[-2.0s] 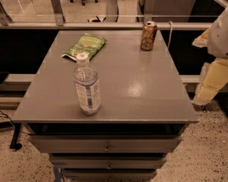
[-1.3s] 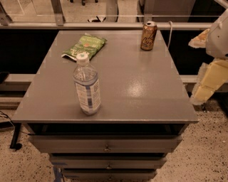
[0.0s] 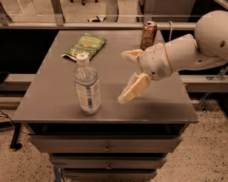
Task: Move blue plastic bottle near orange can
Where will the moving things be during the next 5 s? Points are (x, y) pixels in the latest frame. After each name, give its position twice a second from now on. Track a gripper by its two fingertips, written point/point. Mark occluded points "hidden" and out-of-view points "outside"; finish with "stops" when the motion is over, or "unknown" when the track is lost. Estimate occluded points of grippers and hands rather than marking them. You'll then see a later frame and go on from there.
clear plastic bottle with blue label: (87, 86) (87, 86) (87, 86) (87, 86) (87, 86) (92, 84) (103, 82) (112, 76) (123, 68) (133, 60) (145, 53)
white gripper with yellow fingers: (120, 101)/(122, 54) (109, 105)/(110, 59) (99, 105)/(102, 64) (89, 103)/(96, 69) (80, 100)/(89, 74) (86, 97)/(94, 75) (97, 94)/(104, 73) (107, 87)/(114, 66) (117, 79)/(125, 59) (127, 71)/(135, 52) (138, 64)/(146, 46)

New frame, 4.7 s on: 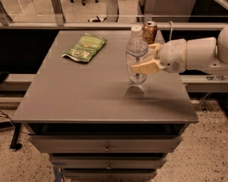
clear plastic bottle with blue label: (137, 57) (149, 51) (159, 42) (168, 33) (171, 30) (171, 27) (168, 28) (165, 31) stops
white gripper with yellow fingers: (131, 69)/(139, 50) (141, 61)/(150, 44) (151, 51)/(160, 36) (160, 41)/(169, 28) (163, 37)/(172, 25) (162, 35)/(172, 23) (160, 35)/(169, 24) (158, 36)/(167, 26) (157, 37)/(166, 27) (157, 38)/(166, 27) (155, 39)/(167, 26)

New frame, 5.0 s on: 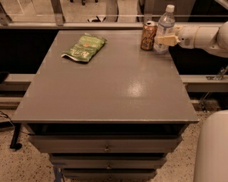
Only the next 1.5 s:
white gripper with yellow fingers: (155, 39)/(167, 26) (160, 42)/(176, 26) (165, 45)/(184, 25) (168, 46)/(190, 24)

